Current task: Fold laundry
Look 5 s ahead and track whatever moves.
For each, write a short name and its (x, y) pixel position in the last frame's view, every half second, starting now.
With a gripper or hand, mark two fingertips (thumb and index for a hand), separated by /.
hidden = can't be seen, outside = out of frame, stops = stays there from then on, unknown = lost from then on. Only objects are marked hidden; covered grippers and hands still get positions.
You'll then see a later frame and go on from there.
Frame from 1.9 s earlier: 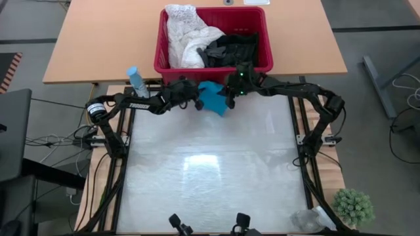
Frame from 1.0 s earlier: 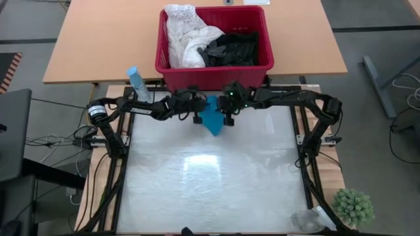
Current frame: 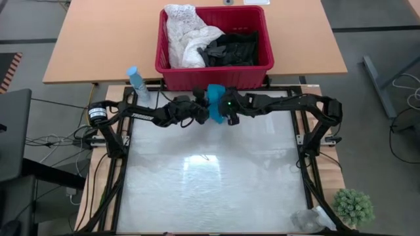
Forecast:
teal cloth: (217, 103) (216, 103) (213, 120) (212, 101) (212, 127) (211, 130) (212, 122) (214, 124) (214, 148) (217, 162) (228, 177)
robot's left gripper: (214, 98)/(214, 98) (211, 101)/(211, 101) (208, 114)/(208, 114) (205, 99)/(205, 99) (205, 123)/(205, 123) (201, 136)/(201, 136) (203, 105)/(203, 105) (204, 127)/(204, 127) (207, 153)/(207, 153) (213, 174)/(214, 175) (213, 187)/(214, 193)
robot's right gripper: (223, 103)/(223, 102) (224, 103)/(224, 102) (223, 114)/(223, 114) (220, 106)/(220, 106) (217, 132)/(217, 131) (219, 142)/(219, 141) (227, 107)/(227, 107) (225, 130)/(225, 130) (223, 161)/(223, 160) (227, 178)/(227, 176) (236, 197)/(236, 194)

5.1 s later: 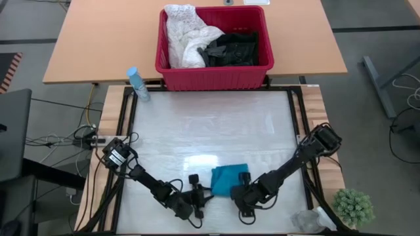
teal cloth: (230, 180) (233, 183) (235, 181) (236, 177) (234, 175) (231, 171) (229, 169) (229, 168) (228, 167) (228, 163) (230, 158)
robot's left gripper: (211, 189)/(212, 195) (206, 182)/(207, 188) (207, 174)/(208, 180) (223, 174)/(224, 181) (229, 176)/(229, 182) (229, 176)/(229, 179) (224, 175)/(224, 178) (225, 171)/(225, 173) (224, 167)/(225, 169) (217, 163)/(218, 165) (220, 157)/(221, 159)
robot's right gripper: (238, 200)/(238, 198) (240, 206)/(241, 198) (249, 203)/(249, 192) (249, 196)/(249, 184) (243, 197)/(245, 185) (241, 196)/(242, 184) (241, 187)/(244, 176) (232, 175)/(232, 173) (229, 170)/(229, 170) (229, 167)/(229, 167) (232, 157)/(232, 157)

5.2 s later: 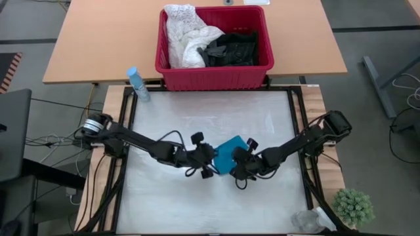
teal cloth: (231, 155) (230, 155) (231, 152) (230, 152) (239, 144) (254, 131) (270, 118) (271, 117) (272, 116) (280, 111) (281, 110)
robot's left gripper: (218, 151)/(219, 153) (213, 147)/(214, 150) (210, 149)/(211, 152) (196, 132)/(197, 135) (185, 130)/(186, 133) (185, 132)/(186, 134) (182, 133)/(183, 136) (182, 138)/(183, 141) (182, 139)/(182, 141) (181, 136)/(182, 139) (180, 134)/(181, 137)
robot's right gripper: (232, 154)/(232, 154) (230, 151)/(230, 151) (230, 149)/(230, 149) (225, 147)/(225, 147) (225, 152)/(225, 152) (247, 128)/(248, 128) (263, 111)/(263, 111) (258, 114)/(258, 114) (260, 124)/(260, 124) (267, 110)/(267, 110) (273, 106)/(273, 106)

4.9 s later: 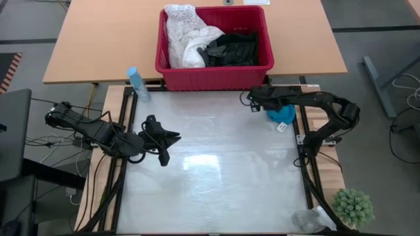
hand on the right: outside outside outside outside outside outside outside outside (284, 235)/(299, 224) (280, 234)/(302, 220) (271, 231)/(296, 216)
robot's left gripper: (180, 134)/(181, 136) (180, 134)/(181, 137) (180, 134)/(181, 137) (180, 134)/(181, 137) (180, 135)/(181, 138) (176, 127)/(178, 129) (175, 120)/(177, 122) (176, 90)/(178, 92) (176, 50)/(180, 54) (192, 30)/(196, 34) (191, 48)/(195, 50)
robot's right gripper: (269, 104)/(270, 104) (284, 113)/(284, 113) (284, 124)/(284, 124) (281, 113)/(282, 113) (283, 117)/(283, 117) (273, 111)/(273, 111) (247, 103)/(248, 102) (229, 60)/(233, 56) (244, 44)/(254, 39) (249, 40)/(259, 36) (248, 43)/(257, 39)

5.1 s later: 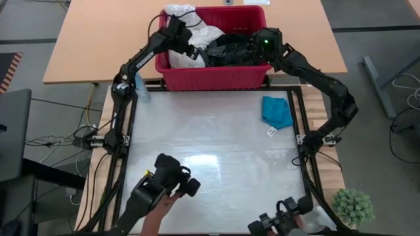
white lace garment: (189, 37) (189, 37) (190, 36) (191, 39) (193, 42) (194, 45) (194, 45) (194, 45) (194, 45) (193, 44) (190, 42)
hand on the left: (182, 193)/(171, 182) (182, 194)/(172, 184) (180, 191)/(173, 181) (177, 202)/(168, 192) (173, 213)/(163, 202) (170, 224)/(158, 213) (183, 212)/(170, 200) (184, 202)/(174, 191) (182, 195)/(176, 185) (182, 190)/(174, 181) (171, 205)/(163, 193)
hand on the right: (269, 230)/(295, 215) (266, 231)/(291, 216) (266, 231)/(291, 216) (262, 224)/(283, 206) (257, 216)/(275, 197) (253, 208)/(266, 188) (256, 207)/(270, 183) (255, 212)/(267, 187) (255, 214)/(266, 188) (254, 214)/(266, 187) (253, 205)/(267, 181)
robot's left gripper: (190, 49)/(194, 51) (191, 61)/(194, 63) (198, 57)/(198, 57) (197, 28)/(197, 28) (194, 21)/(194, 21) (196, 41)/(197, 43) (203, 55)/(205, 59) (197, 60)/(200, 62) (197, 66)/(198, 66) (199, 40)/(199, 40) (198, 25)/(198, 25)
robot's right gripper: (246, 44)/(256, 40) (243, 46)/(252, 42) (243, 46)/(252, 42) (242, 46)/(251, 42) (227, 44)/(233, 36) (224, 49)/(230, 40) (229, 44)/(234, 37) (227, 51)/(232, 44) (226, 51)/(231, 44) (226, 51)/(231, 44) (224, 46)/(228, 37)

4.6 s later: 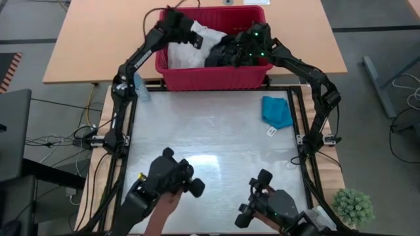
white lace garment: (192, 43) (190, 42) (195, 47) (195, 47) (195, 47) (195, 47) (195, 46) (194, 37) (193, 32) stops
hand on the left: (182, 189)/(174, 180) (169, 208)/(160, 196) (163, 208)/(150, 197) (173, 199)/(160, 189) (184, 190)/(171, 180) (186, 182)/(175, 173) (183, 174)/(175, 167) (168, 185)/(158, 174) (159, 193)/(149, 180) (162, 197)/(152, 183) (165, 200)/(154, 187)
hand on the right: (254, 214)/(266, 187) (253, 203)/(268, 180) (248, 197)/(261, 175) (245, 202)/(257, 180) (242, 208)/(253, 185) (243, 206)/(255, 183) (247, 199)/(261, 178) (248, 197)/(262, 175) (247, 197)/(260, 175) (242, 200)/(254, 178) (238, 203)/(249, 181)
robot's left gripper: (200, 36)/(200, 36) (196, 22)/(196, 22) (188, 16)/(188, 16) (190, 36)/(194, 38) (190, 51)/(195, 53) (195, 65)/(197, 65) (201, 35)/(201, 35) (194, 4)/(194, 4) outside outside outside
robot's right gripper: (226, 50)/(230, 43) (225, 45)/(229, 36) (222, 48)/(226, 40) (222, 51)/(227, 44) (219, 56)/(223, 48) (217, 56)/(222, 49) (224, 49)/(229, 42) (228, 45)/(233, 37) (217, 49)/(222, 41) (214, 49)/(218, 40) (212, 47)/(217, 39)

